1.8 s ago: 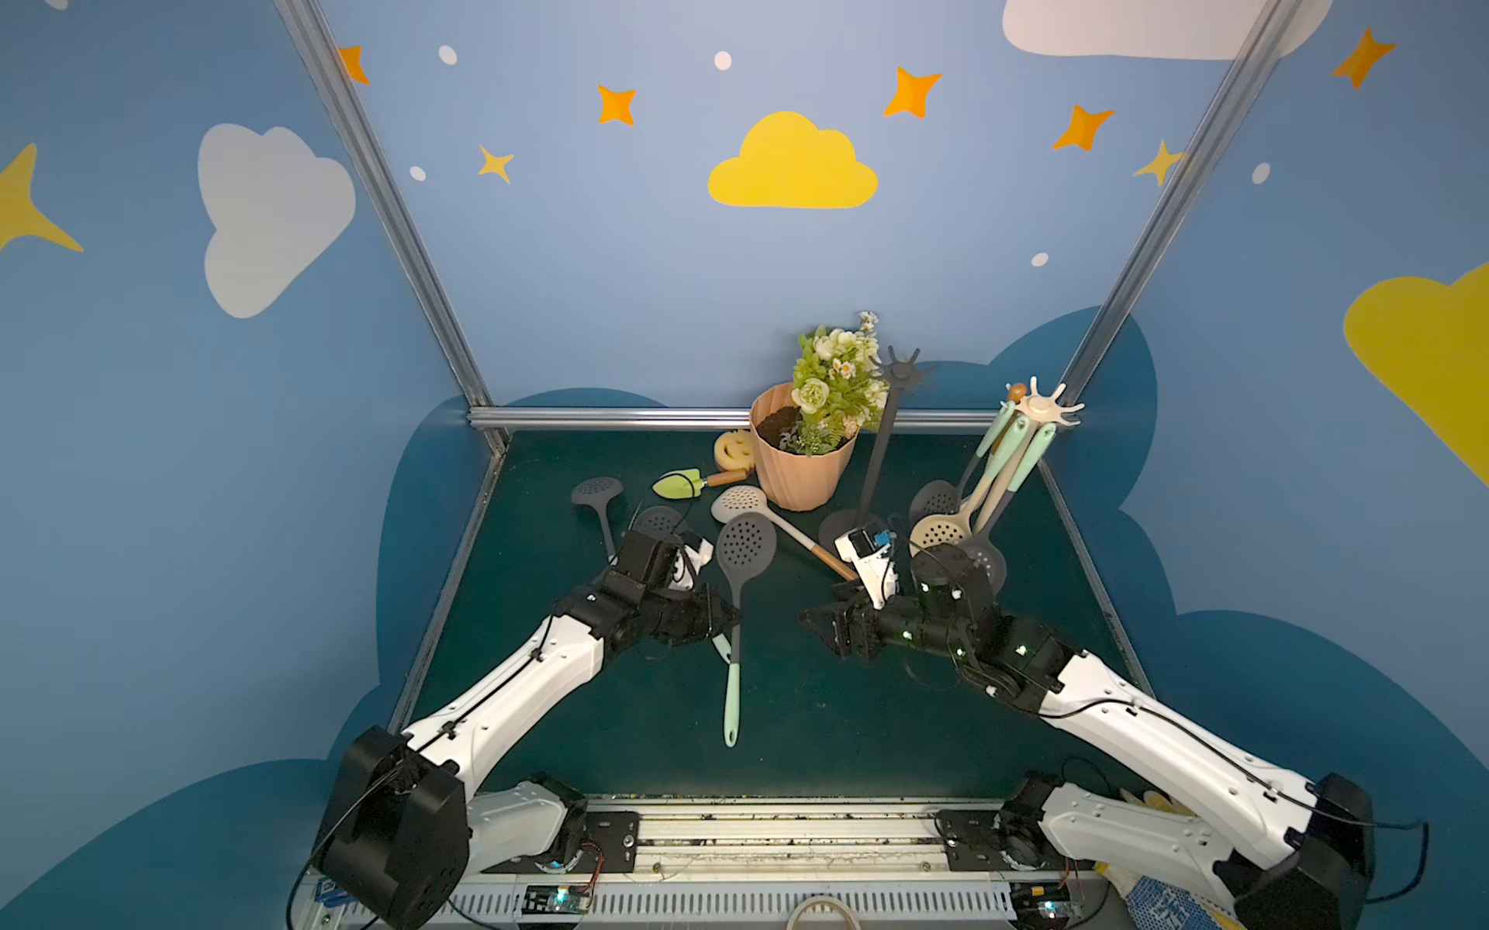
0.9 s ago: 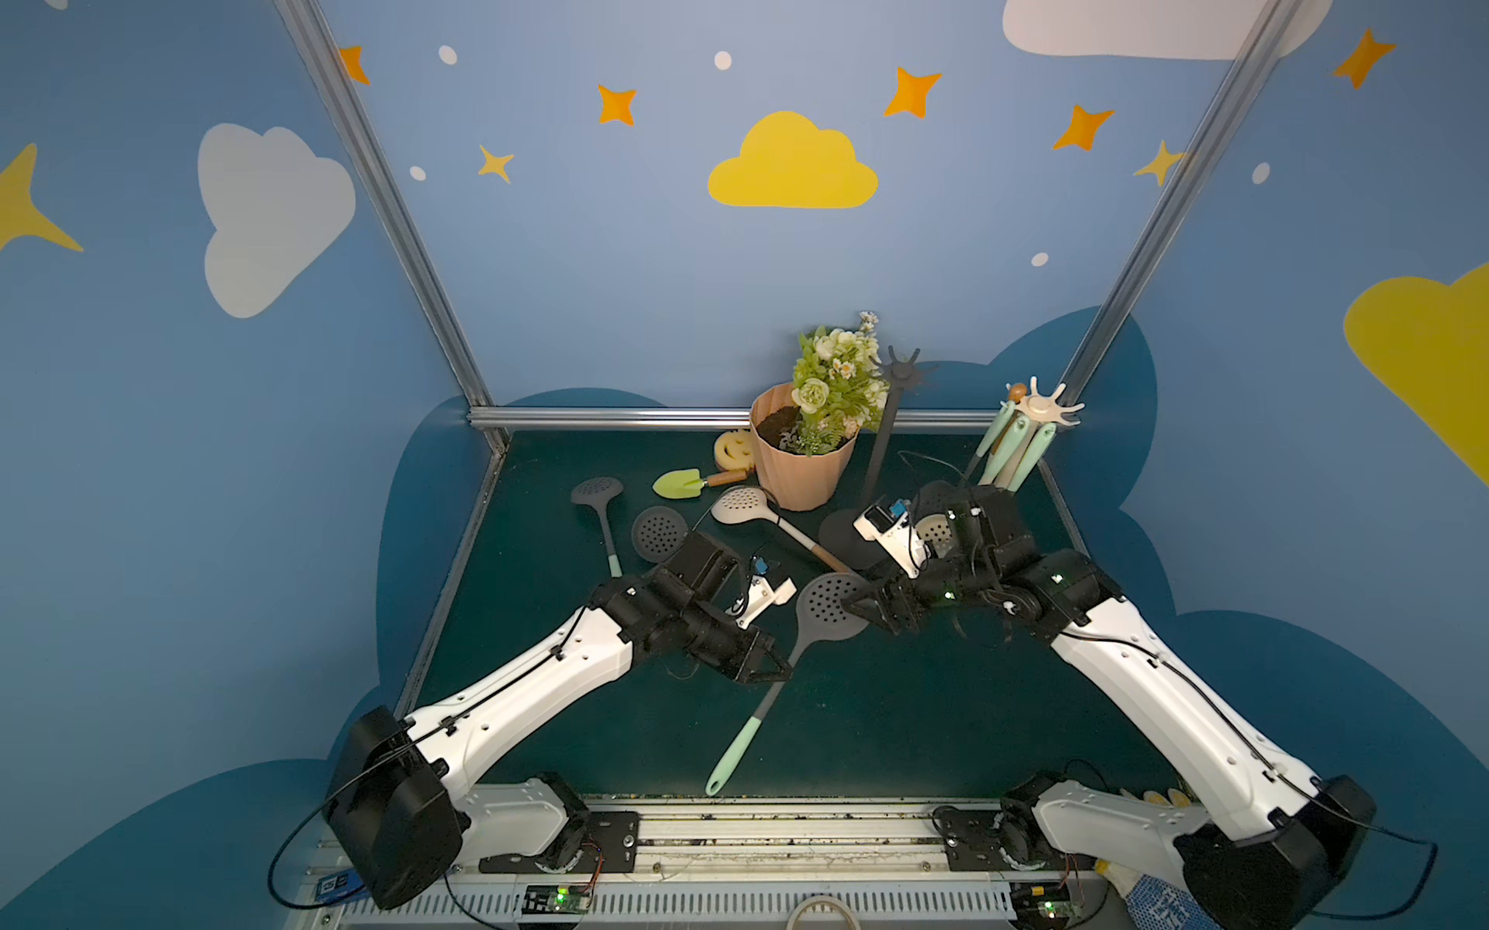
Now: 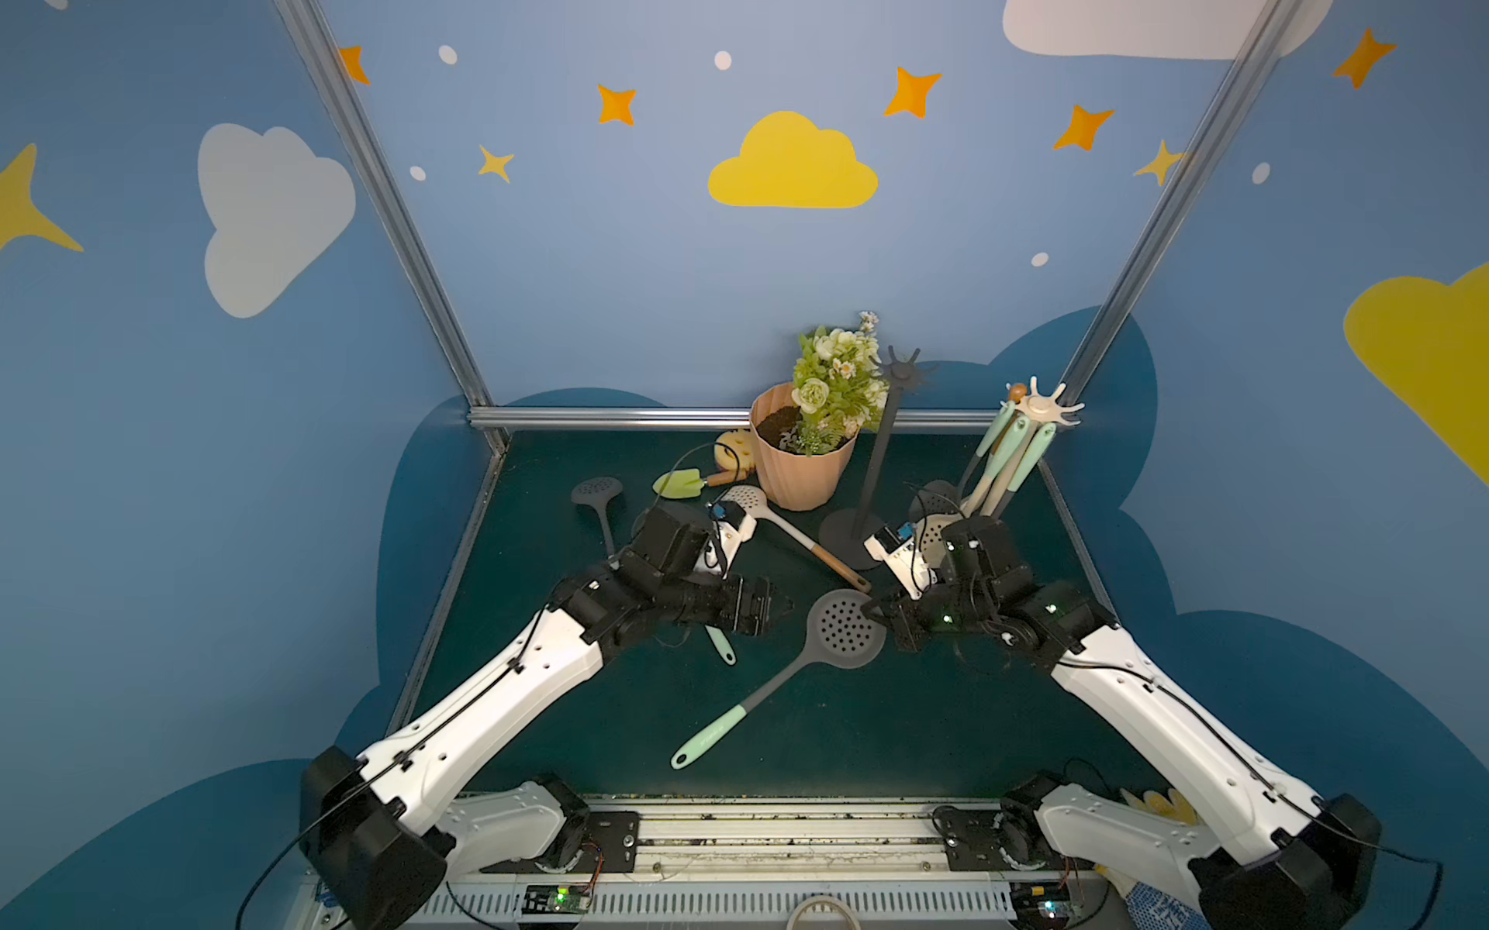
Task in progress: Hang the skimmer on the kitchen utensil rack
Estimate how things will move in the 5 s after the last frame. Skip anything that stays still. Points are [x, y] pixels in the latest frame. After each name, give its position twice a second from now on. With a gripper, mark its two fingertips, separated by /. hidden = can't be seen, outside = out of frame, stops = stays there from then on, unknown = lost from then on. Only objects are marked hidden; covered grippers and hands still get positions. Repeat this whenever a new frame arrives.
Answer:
grey skimmer with mint handle: [789, 670] [810, 602] [827, 557] [835, 540] [837, 537] [833, 532] [805, 542] [817, 579] [833, 586] [863, 588] [890, 596]
left gripper: [786, 591]/[782, 621] [736, 534]/[743, 563] [738, 532]/[749, 559] [771, 521]/[781, 547] [794, 488]/[802, 514] [798, 467]/[796, 486] [779, 472]/[779, 486] [810, 502]/[805, 518] [821, 515]/[817, 532] [826, 514]/[822, 534] [840, 511]/[835, 533]
right gripper: [866, 604]/[870, 616] [896, 591]/[897, 604] [909, 587]/[907, 601] [912, 589]/[908, 602] [912, 591]/[907, 602] [905, 593]/[900, 604] [872, 591]/[872, 614] [814, 591]/[821, 614] [826, 579]/[830, 598] [854, 563]/[858, 578] [882, 559]/[886, 573]

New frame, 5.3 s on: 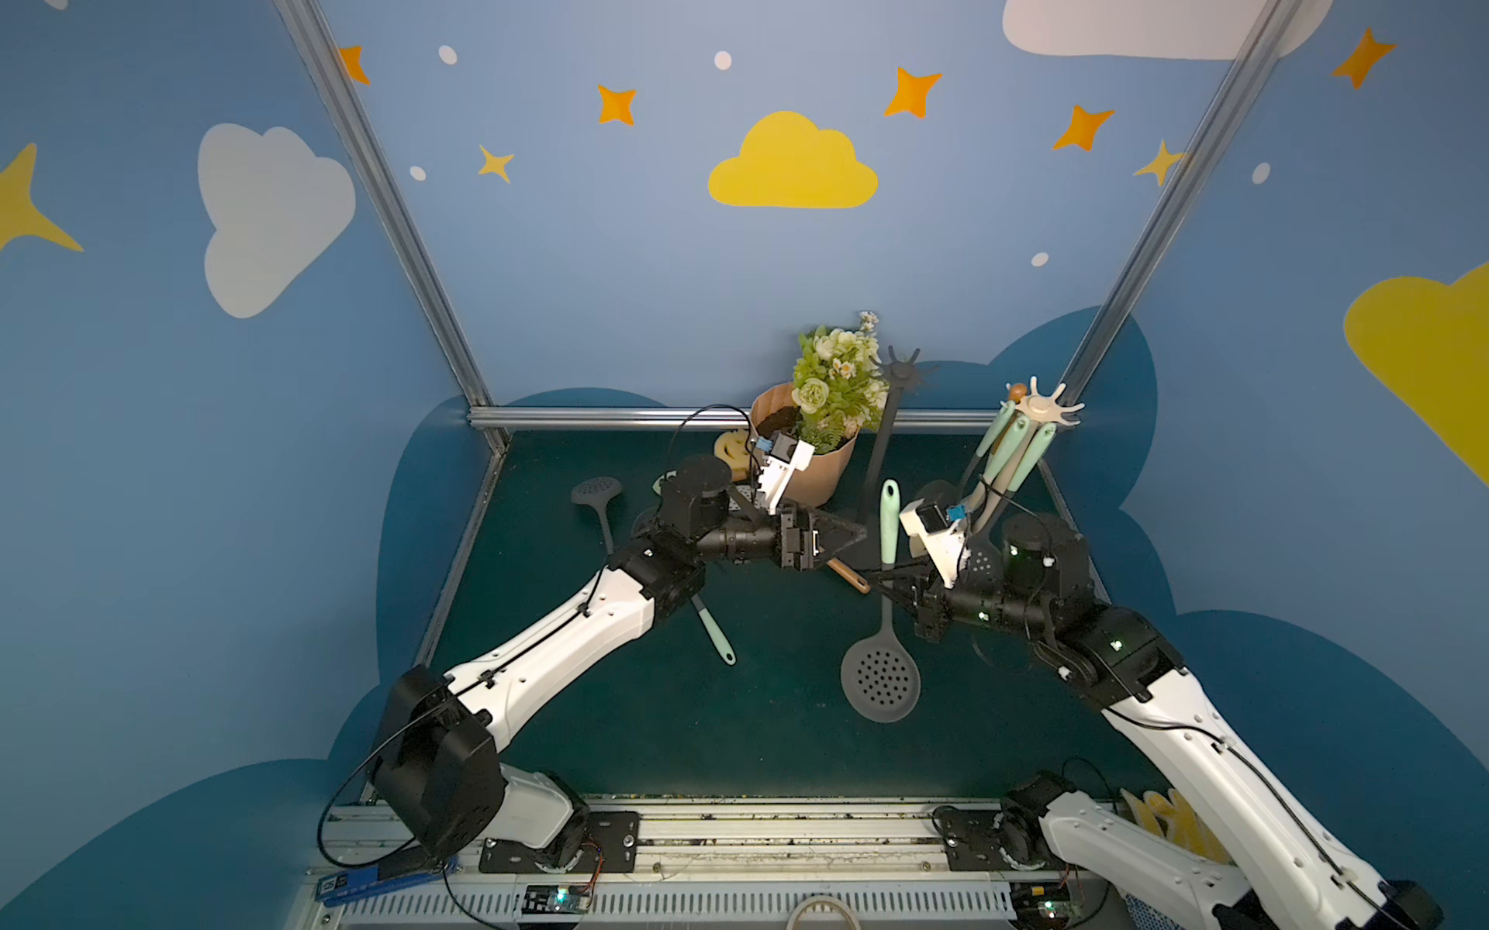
grey skimmer with mint handle: [884, 614] [882, 600] [877, 586] [866, 577] [861, 572] [866, 570] [905, 577] [986, 581] [1068, 565] [1094, 546] [1082, 546]
left gripper: [866, 528]/[859, 544] [873, 520]/[868, 538] [876, 514]/[871, 532] [858, 512]/[855, 531] [847, 511]/[845, 530] [850, 518]/[848, 535] [843, 510]/[838, 530] [825, 523]/[817, 546] [819, 542]/[812, 560] [828, 560]/[819, 579] [831, 565]/[821, 581]
right gripper: [875, 574]/[879, 588] [867, 567]/[872, 582] [858, 559]/[863, 575] [847, 551]/[852, 567] [840, 546]/[845, 563] [843, 541]/[848, 558] [882, 542]/[887, 557] [966, 538]/[971, 552] [1059, 518]/[1063, 532] [1094, 502]/[1096, 516] [1080, 502]/[1082, 516]

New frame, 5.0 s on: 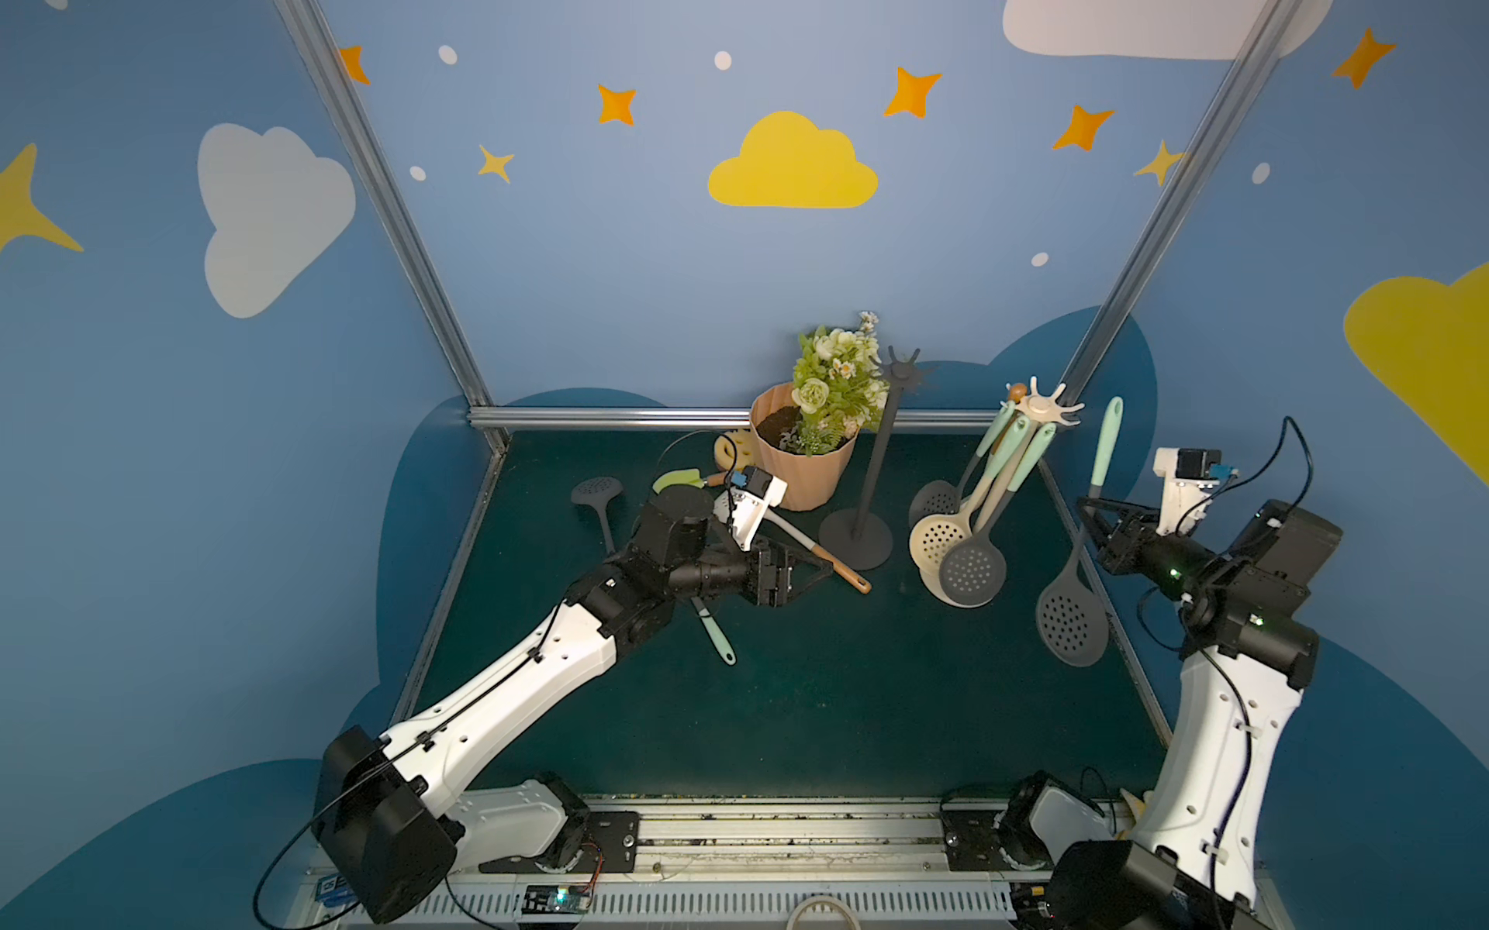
grey skimmer with mint handle: [1082, 546] [1071, 553] [1070, 553] [1064, 553] [1041, 531] [1025, 510] stops
left gripper: [831, 565]/[821, 581] [831, 565]/[821, 581] [831, 565]/[821, 581] [831, 565]/[821, 581] [829, 565]/[820, 583] [822, 566]/[814, 586] [759, 545]/[759, 573] [715, 545]/[717, 575] [690, 551]/[693, 581] stops
right gripper: [1080, 502]/[1082, 516] [1062, 507]/[1067, 521] [1061, 507]/[1066, 521] [1054, 507]/[1059, 521] [1049, 507]/[1053, 526] [1047, 503]/[1052, 527] [988, 552]/[994, 581] [872, 604]/[886, 634] [816, 594]/[835, 618] [802, 575]/[821, 592] [804, 569]/[821, 581]

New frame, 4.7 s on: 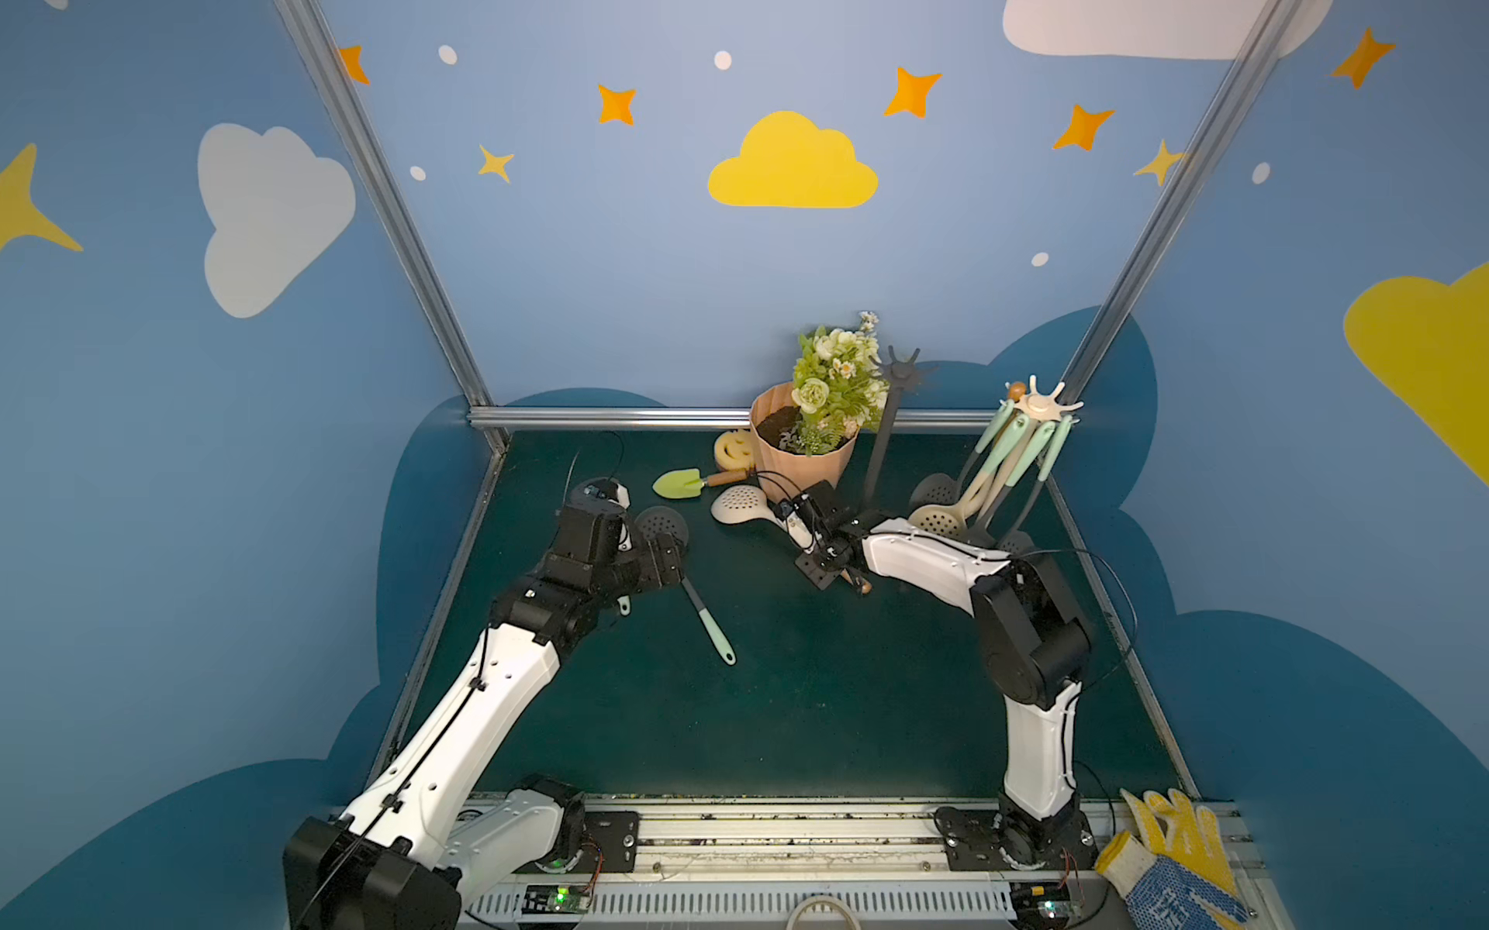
cream skimmer with wooden handle: [786, 535] [783, 538] [779, 542] [791, 555] [803, 569] [815, 588] [821, 600] [820, 601] [827, 596] [838, 583] [832, 571]
left gripper: [682, 549]/[684, 579] [682, 549]/[684, 579] [682, 549]/[684, 579] [708, 561]/[705, 591] [735, 574]/[726, 602] [779, 606]/[765, 630] [794, 602]/[783, 627] [818, 591]/[811, 611] [829, 591]/[824, 605] [831, 585]/[828, 598] [818, 584]/[816, 598]
right gripper: [803, 570]/[821, 584] [805, 568]/[820, 580] [807, 567]/[819, 577] [819, 574]/[830, 584] [831, 580]/[840, 591] [840, 599]/[852, 608] [839, 607]/[851, 618] [839, 608]/[851, 618] [850, 597]/[868, 614] [882, 545]/[898, 574] [896, 557]/[909, 587]

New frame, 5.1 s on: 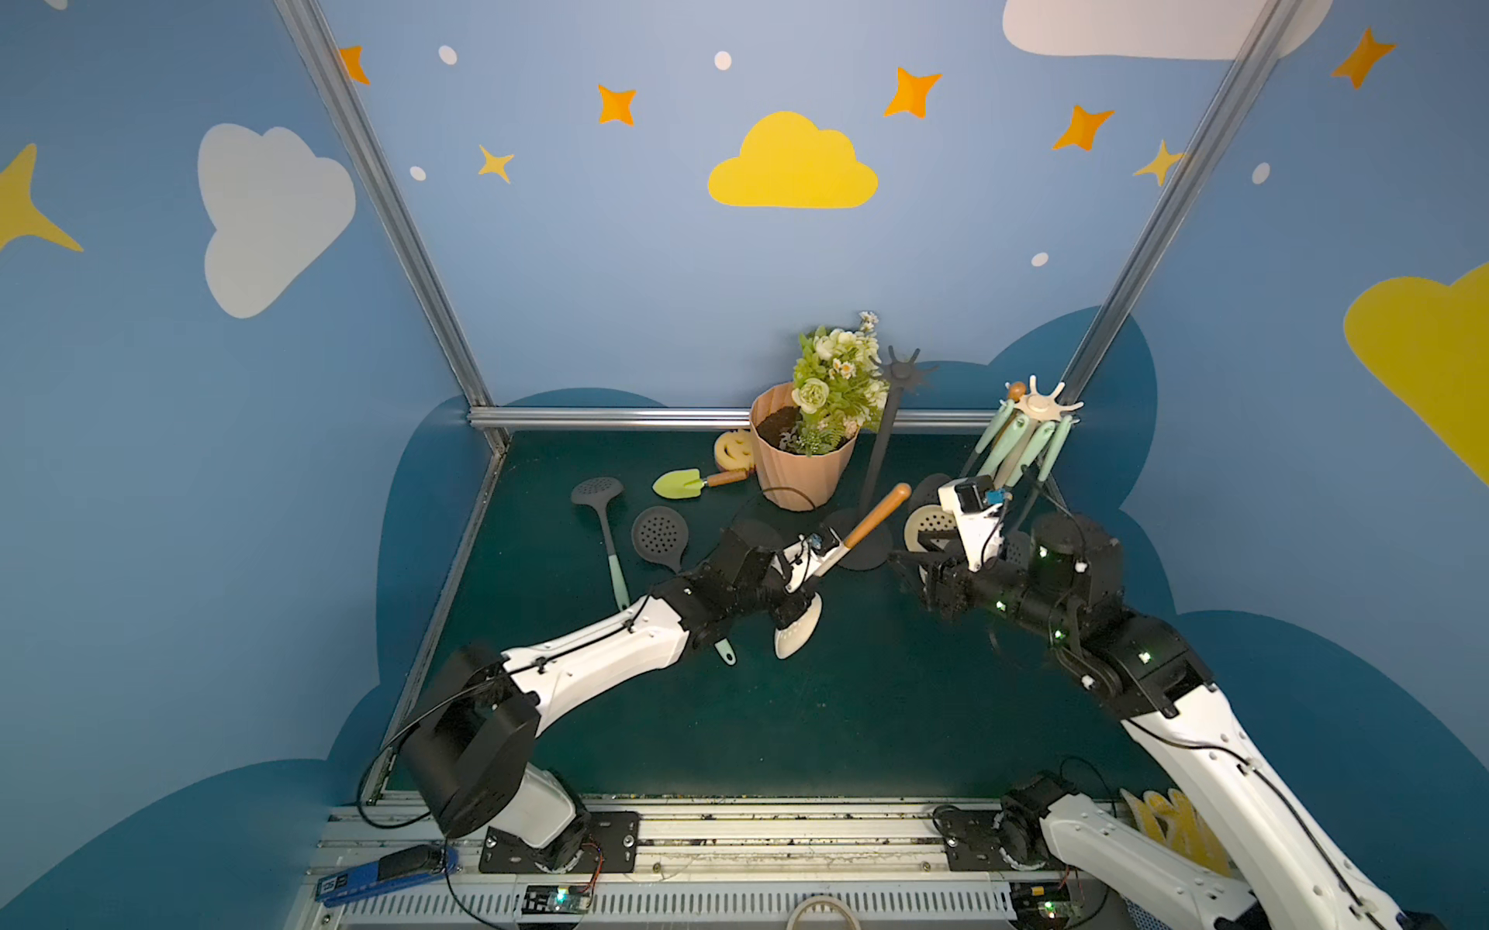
cream skimmer with wooden handle: [831, 570] [827, 577] [826, 577] [828, 571] [841, 543] [842, 519] [831, 495] [828, 488] [826, 485] stops
left gripper: [817, 584]/[814, 598] [820, 584]/[816, 596] [824, 583]/[819, 595] [824, 579]/[819, 594] [795, 560]/[789, 587] [769, 545]/[763, 578] [743, 533]/[738, 567] stops
right gripper: [898, 560]/[910, 591] [854, 546]/[856, 573] [832, 542]/[831, 563] [824, 539]/[824, 553] [844, 519]/[846, 533] [848, 499]/[849, 513] [835, 476]/[834, 490] [833, 470]/[830, 484] stops

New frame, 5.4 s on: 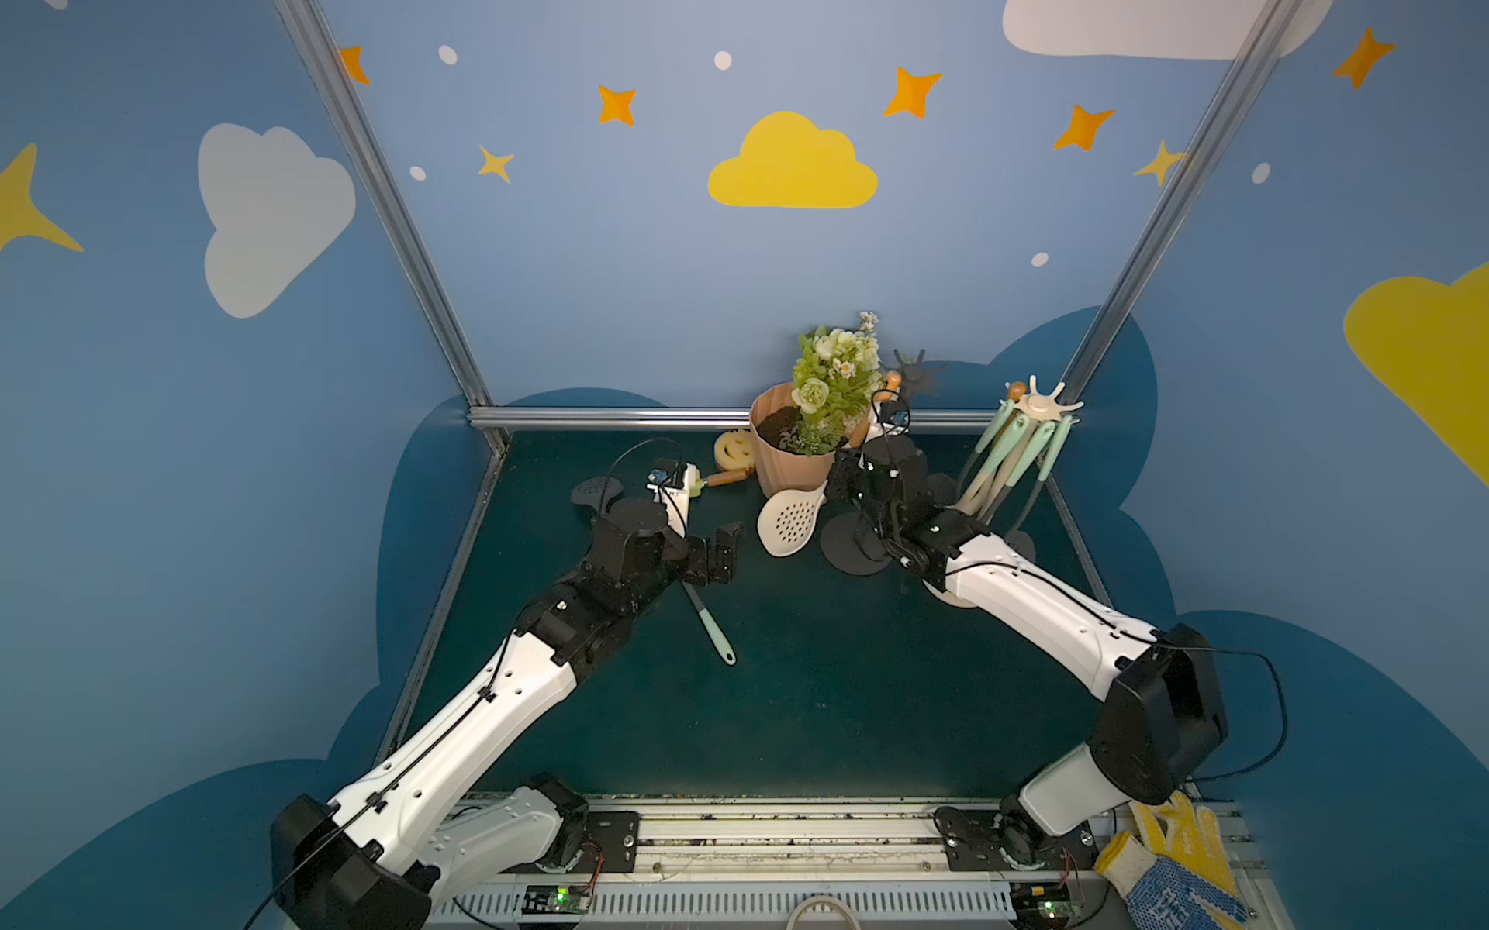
grey skimmer with mint handle: [682, 577] [682, 577] [682, 577] [682, 577] [682, 577] [682, 577] [688, 588] [699, 607] [710, 625] [718, 634] [724, 639]
left gripper: [742, 532]/[738, 567] [742, 532]/[738, 567] [742, 532]/[738, 567] [728, 535]/[727, 568] [667, 520]/[671, 555] [649, 529]/[655, 562] [645, 533]/[651, 566] [649, 535]/[655, 568] [654, 537]/[658, 570] [687, 569]/[683, 600] [707, 588]/[698, 618]
right gripper: [835, 463]/[831, 477] [840, 460]/[835, 484] [833, 465]/[833, 495] [810, 545]/[814, 578] [748, 626]/[762, 655] [719, 631]/[733, 654] [722, 642]/[736, 661] [747, 658]/[760, 675] [772, 674]/[784, 688] [793, 676]/[807, 695] [805, 677]/[821, 700]

